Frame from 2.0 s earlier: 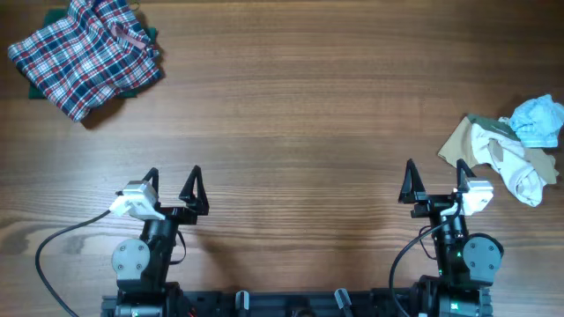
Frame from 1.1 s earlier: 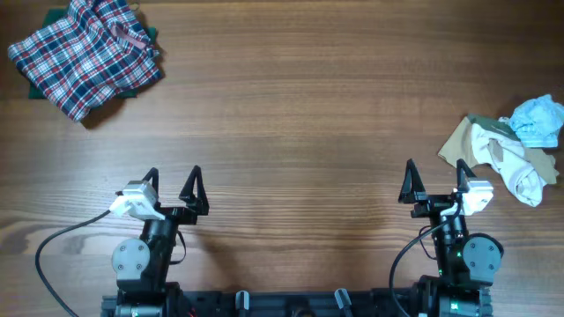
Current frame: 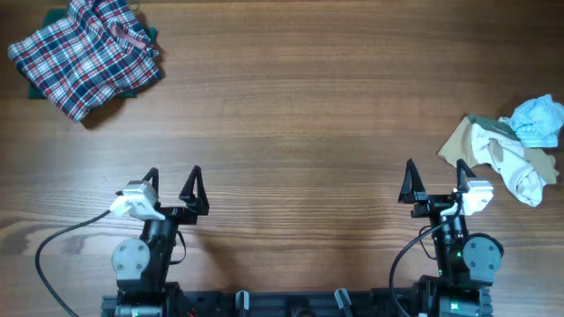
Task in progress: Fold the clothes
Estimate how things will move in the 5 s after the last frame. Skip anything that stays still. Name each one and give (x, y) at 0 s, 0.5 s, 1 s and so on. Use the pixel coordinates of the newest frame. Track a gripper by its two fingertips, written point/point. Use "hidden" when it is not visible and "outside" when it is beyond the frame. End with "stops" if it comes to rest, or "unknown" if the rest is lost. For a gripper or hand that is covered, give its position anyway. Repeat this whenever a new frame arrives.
light blue striped baby pants: (537, 122) (537, 122) (537, 122) (537, 122) (537, 122) (537, 122) (537, 122) (538, 121) (541, 120) (536, 88) (346, 83)
robot's right gripper: (410, 162)/(456, 161) (421, 158)/(454, 152) (436, 119)/(483, 119) (490, 53)/(532, 74) (537, 78)/outside (548, 108)/outside (536, 110)/(559, 130) (531, 114)/(553, 132) (544, 121)/(545, 121) (551, 64)/(552, 65) (337, 49)/(338, 49)

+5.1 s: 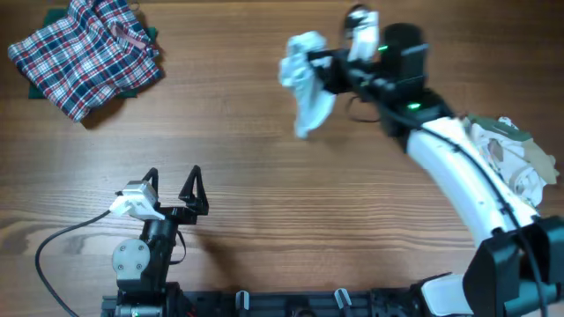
light blue striped baby pants: (308, 82) (263, 118) (256, 121) (256, 121) (256, 121) (256, 121) (256, 120) (259, 117) (280, 103) (289, 102) (275, 111)
robot's right gripper: (303, 59)/(307, 58) (292, 69)/(318, 68) (303, 109)/(324, 93) (284, 120)/(303, 98) (283, 116)/(302, 90) (288, 114)/(296, 104) (292, 109)/(292, 109) (296, 106)/(296, 105) (336, 69)/(336, 69) (317, 66)/(317, 66) (245, 85)/(245, 85)

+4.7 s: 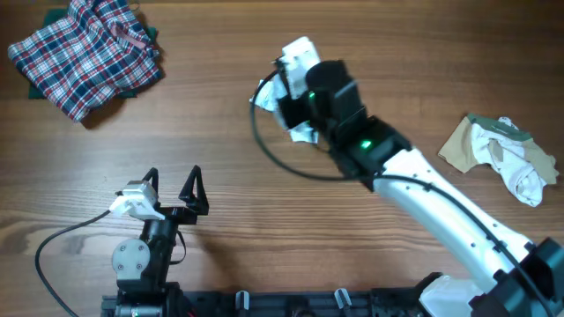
light blue striped baby pants: (288, 105) (266, 115) (252, 122) (251, 121) (251, 119) (255, 114) (251, 108) (251, 107) (254, 106) (261, 106) (278, 121)
robot's left gripper: (156, 170)/(196, 167) (156, 170)/(196, 167) (156, 170)/(196, 167) (197, 191)/(225, 187) (208, 188)/(249, 188) (207, 142)/(248, 155) (232, 138)/(269, 157) (224, 130)/(263, 146) (241, 137)/(241, 138) (225, 133)/(225, 133) (205, 139)/(205, 139)
robot's right gripper: (279, 75)/(279, 75) (245, 86)/(245, 85) (245, 87)/(245, 87) (245, 87)/(245, 87) (246, 81)/(247, 80) (251, 75)/(251, 75) (244, 71)/(244, 71) (241, 75)/(241, 74) (241, 75)/(241, 74) (268, 70)/(268, 69) (299, 96)/(299, 96)

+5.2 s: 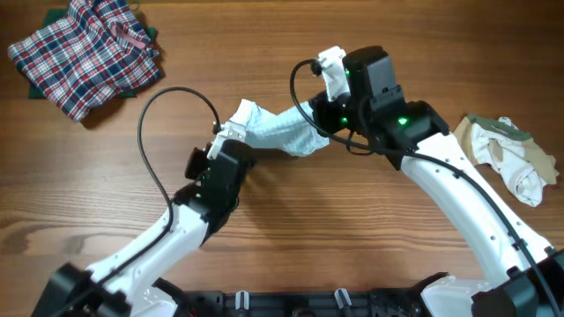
light blue striped baby pants: (282, 129) (285, 146) (289, 162) (293, 165) (293, 166) (308, 154) (324, 143) (337, 137) stops
robot's left gripper: (208, 146)/(208, 146) (213, 177)/(218, 179) (218, 184)/(238, 192) (245, 192)/(257, 198) (246, 194)/(261, 201) (245, 193)/(262, 201) (243, 193)/(264, 202) (243, 184)/(271, 196) (235, 184)/(266, 189) (246, 164)/(275, 171) (248, 156)/(278, 160)
robot's right gripper: (312, 103)/(312, 103) (321, 138)/(322, 138) (325, 164)/(350, 157) (331, 138)/(331, 138) (324, 156)/(324, 156) (339, 130)/(339, 130) (362, 110)/(362, 110) (355, 107)/(387, 105) (367, 128)/(411, 133) (365, 155)/(406, 165) (358, 160)/(396, 172)

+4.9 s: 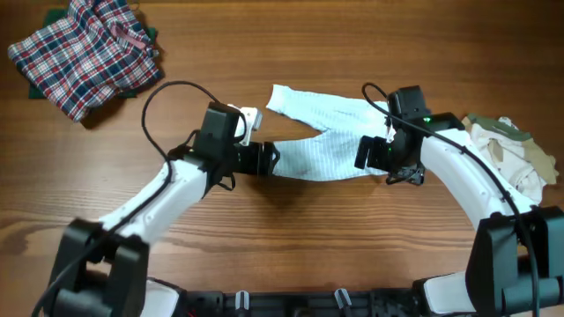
light blue striped baby pants: (337, 137) (337, 137) (337, 137) (337, 137) (337, 137) (337, 137) (337, 137) (337, 140) (335, 139) (331, 134) (330, 126)
robot's left gripper: (248, 153)/(278, 158) (252, 158)/(281, 158) (253, 159)/(282, 158) (257, 157)/(286, 156) (255, 166)/(283, 163) (263, 163)/(290, 161) (270, 163)/(286, 161) (273, 167)/(273, 167) (264, 182)/(264, 182) (274, 136)/(274, 136) (271, 115)/(273, 115)
robot's right gripper: (358, 163)/(396, 175) (360, 159)/(398, 171) (360, 160)/(398, 172) (368, 153)/(405, 167) (368, 153)/(405, 166) (364, 156)/(397, 167) (372, 160)/(383, 164) (377, 168)/(378, 168) (383, 165)/(383, 166) (384, 163)/(385, 163) (380, 145)/(384, 147)

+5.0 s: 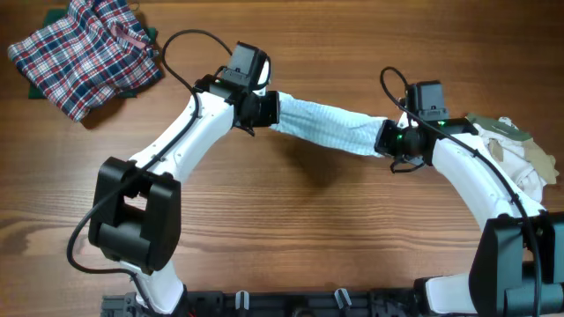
light blue striped baby pants: (330, 126) (329, 137) (329, 137) (329, 137) (329, 137) (330, 139) (330, 137) (330, 137) (330, 150) (329, 150) (322, 153)
robot's left gripper: (271, 115)/(273, 115) (266, 113)/(278, 113) (251, 130)/(277, 133) (255, 133)/(279, 135) (264, 137)/(284, 139) (275, 147)/(275, 147) (274, 144)/(275, 144) (273, 141)/(273, 141) (264, 153)/(264, 153) (264, 138)/(264, 138) (262, 135)/(263, 135)
robot's right gripper: (380, 145)/(384, 147) (368, 136)/(395, 149) (370, 166)/(399, 178) (367, 174)/(396, 186) (364, 177)/(386, 186) (373, 184)/(373, 184) (370, 180)/(370, 180) (369, 172)/(369, 172) (373, 191)/(373, 191) (374, 188)/(375, 189) (359, 198)/(360, 199)

